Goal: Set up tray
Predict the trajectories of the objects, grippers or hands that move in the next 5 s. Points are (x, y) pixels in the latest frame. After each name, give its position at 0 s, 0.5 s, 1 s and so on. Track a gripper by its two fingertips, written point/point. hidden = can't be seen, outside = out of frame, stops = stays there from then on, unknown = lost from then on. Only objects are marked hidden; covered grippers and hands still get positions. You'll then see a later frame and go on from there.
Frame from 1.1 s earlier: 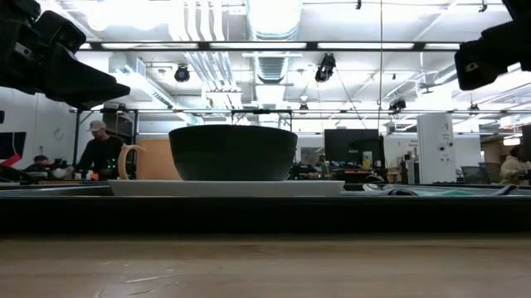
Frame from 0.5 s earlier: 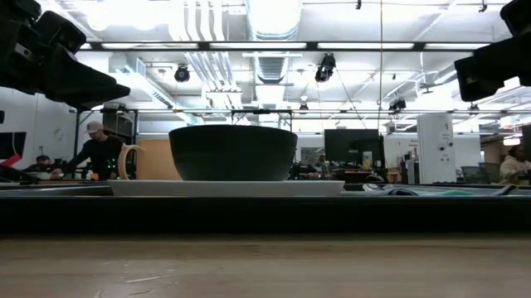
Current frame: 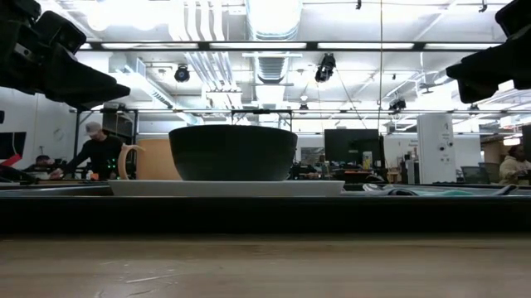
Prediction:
robot's left gripper: (125, 96)/(117, 89) (125, 96)/(117, 89) (125, 96)/(117, 90) (125, 100)/(117, 94) (125, 111)/(117, 106) (135, 92)/(128, 85) (136, 94)/(129, 88) (136, 95)/(130, 88) (140, 106)/(138, 101) (140, 121)/(139, 119) (139, 130)/(138, 128)
robot's right gripper: (460, 66)/(446, 73) (459, 65)/(446, 73) (458, 42)/(446, 53) (458, 45)/(446, 56) (458, 48)/(445, 58) (441, 38)/(433, 46) (441, 43)/(433, 50) (428, 73)/(426, 77) stops

